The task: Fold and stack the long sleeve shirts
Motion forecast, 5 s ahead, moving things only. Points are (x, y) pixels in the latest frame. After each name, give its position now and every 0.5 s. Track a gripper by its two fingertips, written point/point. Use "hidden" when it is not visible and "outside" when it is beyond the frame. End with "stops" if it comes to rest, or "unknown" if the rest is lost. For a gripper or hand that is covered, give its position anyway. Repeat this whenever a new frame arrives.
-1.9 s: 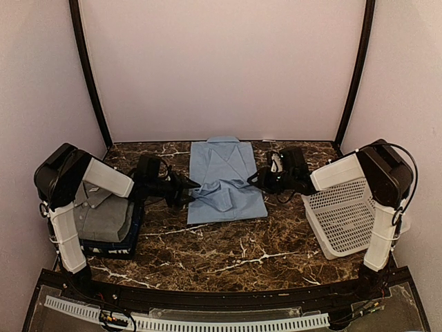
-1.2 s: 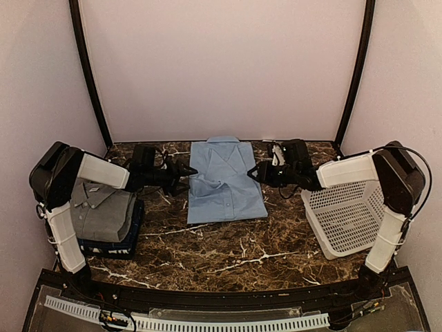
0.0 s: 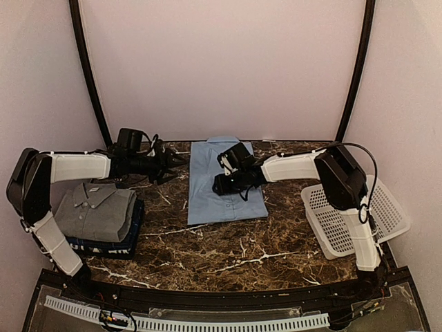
light blue shirt: (225, 182) (225, 182) (225, 182) (225, 182) (225, 182) (225, 182) (225, 182) (223, 192) (221, 204) (218, 217) (218, 219)
robot's left gripper: (178, 176)/(187, 163) (193, 207)/(203, 199) (196, 209)/(205, 202) (195, 214)/(205, 208) (194, 217)/(204, 210) (195, 210)/(205, 204) (200, 184)/(210, 179) (195, 185)/(204, 182) (190, 206)/(200, 203) (176, 223)/(187, 220) (174, 220)/(184, 217)
robot's right gripper: (214, 189)/(225, 188) (232, 171)/(242, 170) (241, 174)/(250, 173) (247, 176)/(248, 176) (254, 171)/(254, 171) (252, 170)/(261, 170) (246, 172)/(250, 171) (250, 181)/(254, 181) (249, 201)/(254, 200) (251, 220)/(257, 219) (245, 221)/(251, 219)

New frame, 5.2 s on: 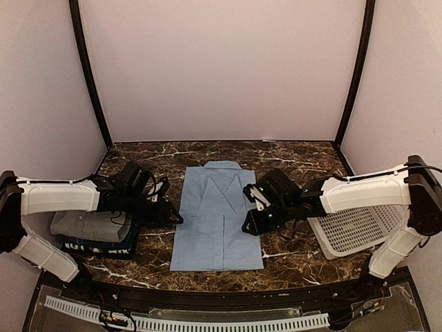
robot's left gripper: (173, 225)/(182, 221) (168, 248)/(178, 245) (163, 263)/(173, 260) (161, 269)/(170, 266) (162, 272)/(171, 269) (166, 273)/(173, 271) (169, 272)/(174, 270) (170, 271)/(172, 270) (172, 271)/(172, 271) stops
robot's right gripper: (243, 230)/(249, 229) (243, 266)/(248, 264) (256, 271)/(261, 270) (258, 271)/(262, 271) (263, 272)/(268, 271) (262, 272)/(267, 271) (262, 271)/(267, 270) (262, 269)/(269, 267) (257, 269)/(263, 268) (258, 270)/(263, 270) (263, 266)/(263, 266)

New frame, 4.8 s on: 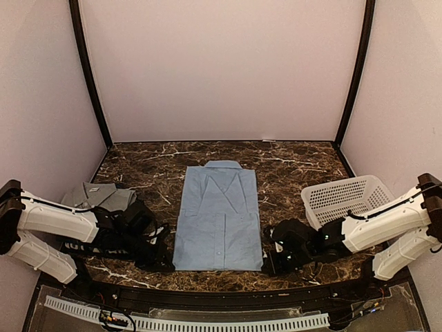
light blue shirt: (220, 218) (220, 221) (219, 226) (216, 215) (214, 209) (215, 208) (215, 208) (215, 208) (215, 213) (213, 217) (215, 210)
robot's left gripper: (174, 270)/(174, 270) (173, 268)/(173, 268) (171, 268)/(172, 268) (179, 196)/(179, 196) (191, 188)/(191, 188) (192, 187)/(192, 187) (192, 188)/(192, 188) (192, 188)/(192, 188) (182, 196)/(182, 196) (161, 213)/(161, 213) (174, 182)/(174, 182)
robot's right gripper: (262, 269)/(263, 269) (263, 267)/(263, 267) (264, 271)/(264, 271) (264, 180)/(264, 180) (245, 186)/(249, 185) (209, 249)/(219, 243) (207, 269)/(216, 265) (199, 263)/(206, 260) (211, 270)/(211, 270) (225, 277)/(225, 276) (242, 221)/(242, 221)

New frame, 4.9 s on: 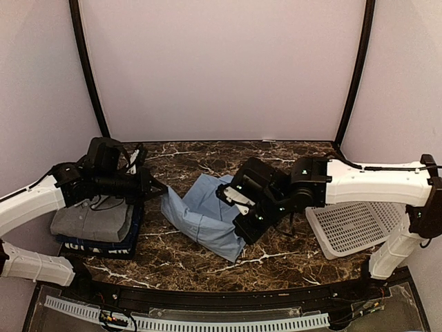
light blue shirt: (212, 214) (227, 188) (235, 176) (225, 211) (218, 220) (219, 211) (218, 199) (222, 194) stops
robot's left gripper: (167, 190)/(167, 190) (199, 156)/(200, 156) (215, 166)/(215, 166) (197, 201)/(198, 201) (183, 205)/(183, 205) (178, 192)/(178, 192) (179, 178)/(179, 178) (183, 168)/(183, 168) (192, 176)/(192, 176) (184, 170)/(189, 168) (186, 163)/(192, 160)
robot's right gripper: (237, 232)/(237, 232) (262, 180)/(262, 180) (263, 177)/(263, 177) (253, 205)/(254, 205) (254, 205)/(254, 205) (257, 193)/(257, 193) (257, 182)/(257, 182) (258, 170)/(259, 169) (252, 175)/(252, 175) (252, 165)/(259, 163) (237, 171)/(243, 169)

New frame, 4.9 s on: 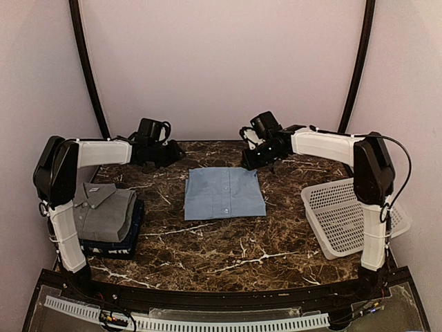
light blue shirt: (224, 194) (224, 194) (224, 193) (224, 192) (224, 192) (224, 192) (225, 194) (224, 202) (221, 212) stops
robot's left gripper: (180, 159)/(186, 155) (210, 176)/(215, 174) (202, 173)/(206, 171) (197, 174)/(201, 172) (200, 164)/(205, 162) (217, 177)/(222, 175) (223, 190)/(228, 189) (217, 205)/(222, 204) (199, 205)/(204, 204) (176, 205)/(182, 202) (176, 218)/(184, 215)
robot's right gripper: (242, 165)/(248, 163) (231, 181)/(238, 179) (235, 176)/(243, 175) (253, 168)/(259, 168) (248, 162)/(256, 161) (234, 166)/(241, 165) (233, 169)/(240, 168) (240, 183)/(247, 183) (229, 186)/(237, 184) (227, 223)/(236, 219) (227, 233)/(238, 227)

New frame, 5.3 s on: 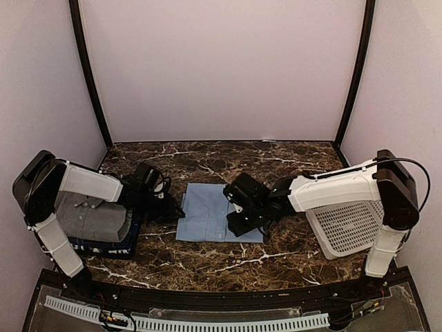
light blue shirt: (220, 214) (220, 214) (221, 214) (216, 214) (207, 212) (194, 206) (185, 196) (185, 194) (185, 191) (196, 205) (213, 232)
robot's left gripper: (176, 219)/(184, 216) (177, 219)/(185, 216) (183, 220)/(185, 219) (180, 215)/(181, 215) (171, 206)/(171, 206) (164, 195)/(164, 195) (169, 163)/(169, 163) (186, 166)/(187, 166) (197, 184)/(198, 184) (202, 185)/(202, 185) (239, 221)/(246, 218)
robot's right gripper: (229, 228)/(241, 223) (248, 241)/(255, 238) (248, 242)/(257, 239) (249, 222)/(259, 220) (245, 212)/(247, 212) (233, 217)/(234, 217) (198, 219)/(199, 219) (169, 221)/(170, 221) (176, 207)/(178, 208) (200, 185)/(203, 187) (223, 169)/(228, 173)

